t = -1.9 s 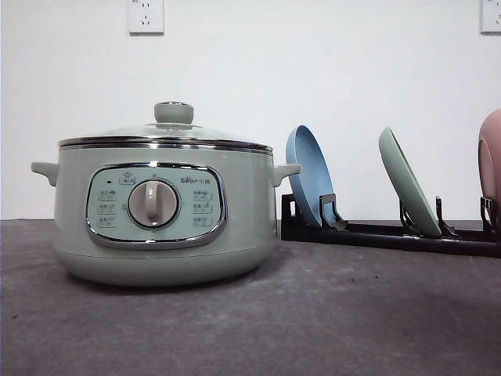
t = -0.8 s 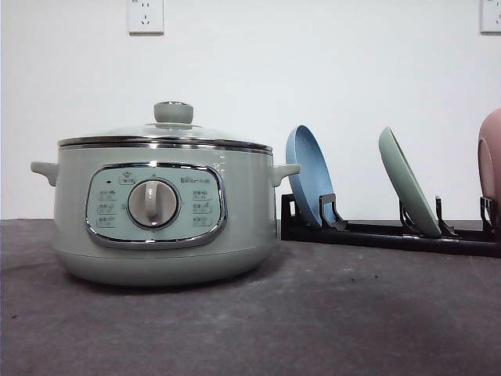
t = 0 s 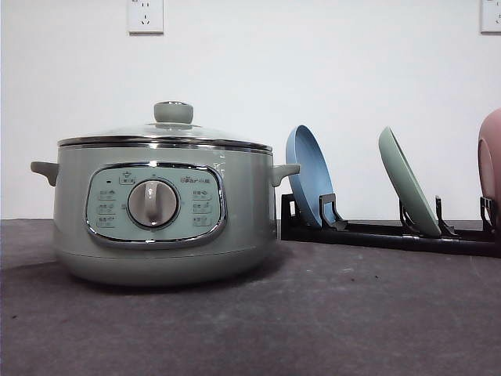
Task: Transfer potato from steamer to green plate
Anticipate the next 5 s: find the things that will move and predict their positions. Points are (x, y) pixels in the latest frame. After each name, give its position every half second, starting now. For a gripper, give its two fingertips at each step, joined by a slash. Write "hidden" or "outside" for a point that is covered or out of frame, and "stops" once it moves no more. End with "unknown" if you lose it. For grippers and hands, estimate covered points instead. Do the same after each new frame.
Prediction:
green plate: (410, 183) (410, 183) (410, 183) (410, 183) (410, 183) (410, 183) (410, 183) (410, 183) (409, 183) (409, 181) (409, 114)
robot's left gripper: outside (39, 1)/outside (23, 19)/outside stops
robot's right gripper: outside outside outside outside outside/(466, 4) (368, 68)/(404, 81) (360, 121)/(391, 128) (368, 147)/(384, 151) (373, 148)/(374, 148) (370, 143)/(371, 144) (362, 65)/(362, 66)

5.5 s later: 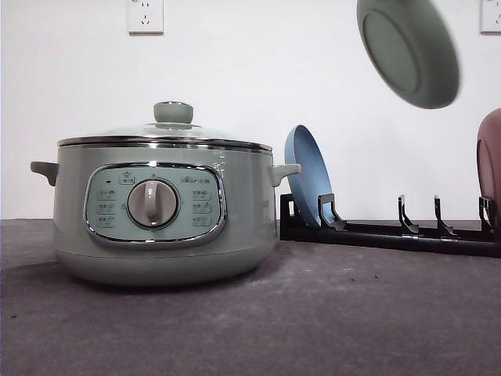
green plate: (409, 46) (414, 94) (417, 151) (411, 247) (419, 293) (420, 300) (421, 305) stops
robot's left gripper: (23, 19)/outside (23, 19)/outside (23, 18)/outside (24, 18)/outside (24, 18)/outside (23, 18)/outside (23, 18)/outside (23, 18)/outside (28, 17)/outside (114, 17)/outside (177, 90)/(211, 74)
robot's right gripper: outside (382, 14)/(383, 14) (379, 136)/(379, 136) (368, 267)/(368, 267) (368, 366)/(375, 345) (371, 346)/(387, 311) (256, 33)/(285, 50) outside outside outside outside

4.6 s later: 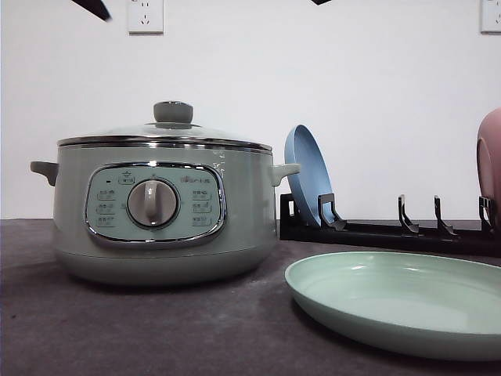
glass lid with knob: (166, 132) (166, 132) (166, 132) (166, 132) (166, 132) (166, 128) (154, 99) (116, 66) (60, 47) (35, 39) (33, 39)
robot's left gripper: (133, 31)/(167, 3) (182, 104)/(216, 89) (185, 138)/(219, 127) (191, 148)/(216, 142) (200, 145)/(204, 144) (201, 143)/(201, 143) (197, 99)/(197, 98) (134, 56)/(135, 56) (69, 42)/(69, 42) (58, 43)/(58, 43) (56, 43)/(57, 43)
robot's right gripper: outside outside outside outside outside outside outside outside outside/(309, 15) (225, 19)/(256, 48) (166, 97)/(198, 114)

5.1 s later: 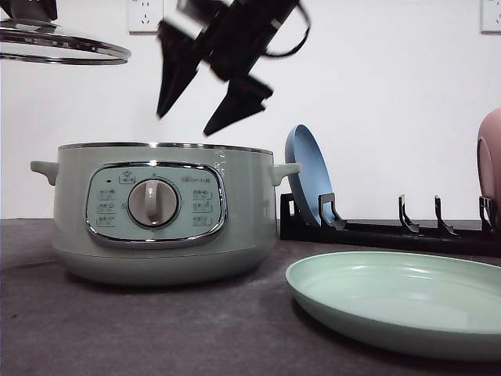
glass lid with knob: (32, 39) (32, 40) (32, 40) (32, 40) (40, 39) (56, 38) (76, 36) (102, 32) (118, 32) (133, 39) (144, 81)
orange-brown potato: hidden hidden hidden (191, 111) (237, 100) (325, 78) (393, 125) (436, 237) (451, 276) (448, 281) (447, 283)
robot's left gripper: (55, 43)/(56, 43) (55, 43)/(55, 43) (55, 43)/(55, 43) (55, 43)/(55, 43) (55, 43)/(56, 43) (70, 42)/(71, 42) (109, 38)/(110, 38) (132, 34)/(132, 34) (156, 29)/(156, 29) (172, 32)/(172, 32) (180, 78)/(180, 78)
robot's right gripper: (156, 114)/(189, 129) (145, 182)/(180, 189) (150, 205)/(175, 209) (160, 193)/(168, 194) (198, 50)/(205, 53) (292, 29)/(299, 33) (355, 123)/(364, 127) (400, 236)/(412, 238) (401, 259)/(442, 268) (386, 241)/(446, 253) (359, 120)/(411, 140)

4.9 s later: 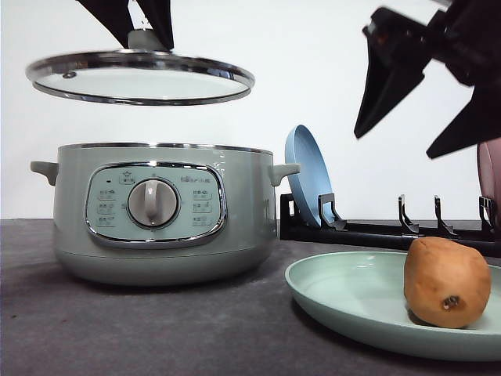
glass lid with knob: (141, 74) (157, 110) (166, 125) (164, 127) (167, 129) (168, 132) stops
robot's left gripper: (178, 75)/(179, 75) (193, 110)/(194, 110) (200, 137)/(201, 137) (201, 137)/(202, 137) (201, 138)/(202, 138) (203, 144)/(206, 144) (189, 140)/(224, 132) (172, 48)/(207, 30) outside outside outside
robot's right gripper: (359, 129)/(411, 148) (365, 93)/(416, 115) (369, 95)/(421, 116) (370, 96)/(423, 116) (370, 96)/(423, 116) (370, 96)/(423, 116) (369, 95)/(422, 116) (359, 92)/(409, 117) (348, 95)/(396, 130) (375, 116)/(375, 116) (372, 112)/(372, 112)

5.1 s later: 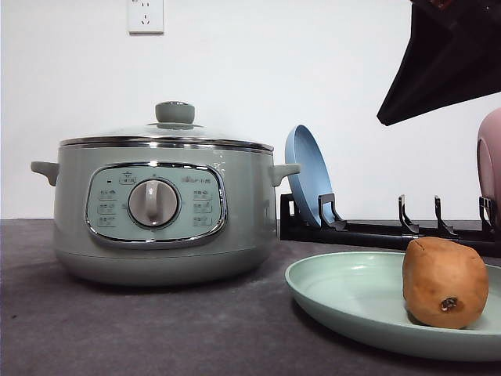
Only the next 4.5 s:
robot's right gripper: (372, 112)/(372, 112) (372, 112)/(372, 112) (372, 112)/(372, 112) (372, 112)/(372, 112) (372, 112)/(372, 112) (372, 112)/(372, 112) (372, 112)/(372, 112) (373, 112)/(373, 112) (414, 64)/(414, 64) outside

